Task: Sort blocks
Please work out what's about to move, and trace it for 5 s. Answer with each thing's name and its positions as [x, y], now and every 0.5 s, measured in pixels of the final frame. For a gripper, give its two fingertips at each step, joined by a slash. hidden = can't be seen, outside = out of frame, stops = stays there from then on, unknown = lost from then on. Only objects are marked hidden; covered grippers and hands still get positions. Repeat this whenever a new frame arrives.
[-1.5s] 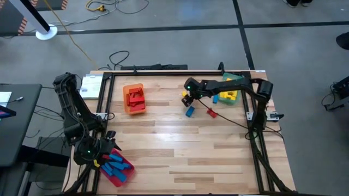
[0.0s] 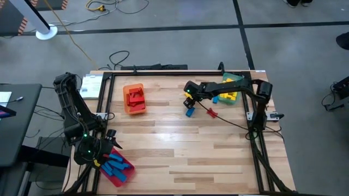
yellow block: [188, 95] [189, 96] [190, 96] [189, 96] [189, 96] [191, 96] hidden [225, 91] [225, 91] hidden hidden
robot's left gripper: [122, 149]/[118, 160] [123, 148]/[119, 158] [130, 139]/[127, 149] [133, 135]/[130, 145] [133, 135]/[130, 145] [134, 136]/[131, 146] [142, 132]/[140, 142] [157, 126]/[156, 136] [166, 121]/[167, 130] [177, 119]/[178, 127] [186, 114]/[189, 122]
robot's right gripper: [189, 100]/[195, 95] [191, 100]/[194, 97] [199, 93]/[199, 93] [191, 100]/[196, 95] [192, 101]/[195, 98] [194, 99]/[196, 98] [221, 91]/[223, 90] [232, 88]/[235, 87] [230, 89]/[236, 86] [225, 88]/[234, 84] [216, 95]/[224, 90]

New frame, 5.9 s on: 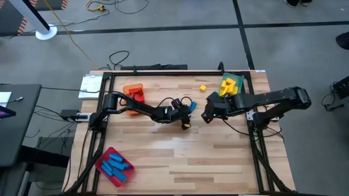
robot's left gripper: [188, 108]/[191, 116] [188, 108]/[191, 115] [187, 108]/[190, 116] [190, 106]/[194, 113] [189, 99]/[194, 106] [191, 100]/[197, 108] [188, 102]/[194, 111] [192, 104]/[197, 112] [189, 107]/[191, 111] [178, 114]/[178, 118] [146, 127]/[146, 133]
robot's right gripper: [205, 110]/[213, 104] [205, 115]/[212, 108] [205, 114]/[212, 108] [205, 114]/[211, 108] [204, 114]/[211, 108] [203, 114]/[210, 108] [203, 114]/[210, 108] [203, 114]/[210, 108] [203, 114]/[210, 108] [201, 114]/[208, 108] [194, 111]/[201, 105]

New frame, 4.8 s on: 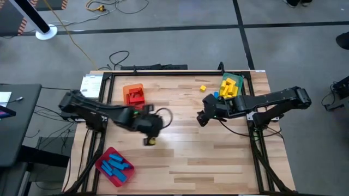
red arch block: hidden [212, 113] hidden [212, 113] [212, 113] [212, 113] [210, 113] hidden [146, 105] [135, 102] [135, 101]
robot's left gripper: [160, 121]/[160, 127] [132, 139]/[132, 144] [117, 153]/[117, 158] [110, 162]/[110, 167] [110, 161]/[110, 170] [110, 159]/[109, 170] [107, 156]/[107, 168] [110, 152]/[110, 164] [117, 145]/[116, 157] [127, 146]/[125, 159] [131, 144]/[130, 156]
robot's right gripper: [197, 113]/[204, 107] [196, 106]/[203, 101] [206, 112]/[212, 105] [209, 115]/[215, 108] [208, 114]/[215, 108] [207, 113]/[211, 110] [200, 114]/[203, 112] [166, 108]/[168, 105] [142, 102]/[144, 98] [133, 100]/[134, 97] [133, 104]/[135, 98]

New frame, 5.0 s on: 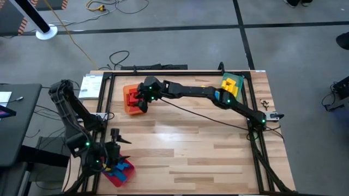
yellow cube: [203, 88] hidden hidden [203, 88] [203, 88] [203, 88] [203, 88] [203, 88] [200, 89] [187, 95] [176, 105]
robot's left gripper: [131, 144]/[130, 156] [134, 142]/[133, 154] [144, 128]/[144, 140] [160, 111]/[161, 123] [176, 93]/[177, 105] [187, 81]/[189, 91] [194, 88]/[196, 97] [177, 102]/[175, 113] [162, 118]/[161, 128] [161, 123]/[158, 133] [160, 121]/[158, 131]
robot's right gripper: [133, 104]/[135, 98] [141, 102]/[144, 95] [162, 106]/[165, 97] [184, 119]/[189, 108] [192, 139]/[197, 128] [201, 149]/[207, 139] [208, 136]/[215, 129] [205, 106]/[213, 100] [201, 89]/[208, 86] [191, 98]/[197, 94] [186, 94]/[191, 90]

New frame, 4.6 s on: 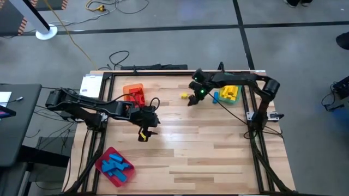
yellow cube: [184, 96] [174, 107] [165, 118] [158, 127] stops
long blue block: [215, 97] [215, 97] [215, 97] [215, 97] [215, 97] [215, 106] hidden hidden hidden hidden [187, 128]
robot's right gripper: [188, 104]/[192, 101] [182, 95]/[187, 91] [172, 108]/[175, 105] [194, 97]/[200, 92] [209, 97]/[215, 92] [203, 102]/[210, 99] [207, 109]/[214, 103] [213, 114]/[221, 110] [213, 116]/[219, 112] [210, 118]/[210, 117] [188, 139]/[188, 137]

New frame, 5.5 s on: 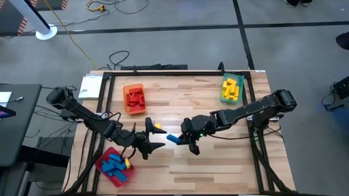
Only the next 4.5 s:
long blue block: [174, 139] [171, 138] [171, 135] [171, 135] [171, 134] [170, 137] [166, 136] [146, 138] [135, 152] [125, 166]
robot's left gripper: [167, 134]/[165, 144] [169, 134]/[168, 147] [170, 131]/[170, 141] [170, 132]/[170, 137] [170, 134]/[170, 136] [169, 135]/[169, 137] [166, 136]/[166, 138] [149, 135]/[148, 138] [126, 145]/[125, 147] [128, 157]/[127, 159]
robot's right gripper: [178, 145]/[177, 143] [174, 144]/[174, 142] [173, 140]/[173, 138] [173, 139]/[173, 137] [173, 139]/[173, 137] [174, 140]/[173, 133] [178, 139]/[178, 129] [181, 137]/[182, 128] [182, 138]/[182, 129] [181, 141]/[182, 131]

